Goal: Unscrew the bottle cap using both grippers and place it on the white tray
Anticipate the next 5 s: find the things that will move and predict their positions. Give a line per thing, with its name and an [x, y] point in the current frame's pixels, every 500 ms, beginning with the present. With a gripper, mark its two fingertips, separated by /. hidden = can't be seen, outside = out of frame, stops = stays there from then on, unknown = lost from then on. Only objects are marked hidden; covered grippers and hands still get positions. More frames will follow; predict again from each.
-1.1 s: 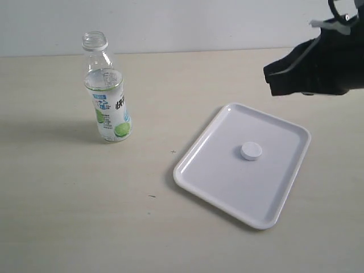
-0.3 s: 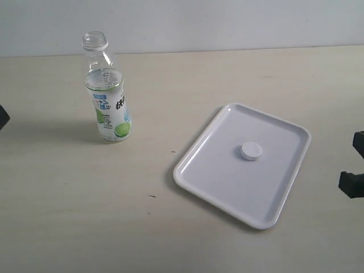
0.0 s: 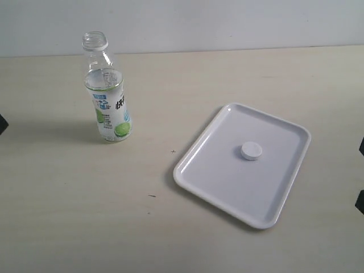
robot's right gripper: [360, 147]/[360, 147] outside outside outside outside outside outside outside stops

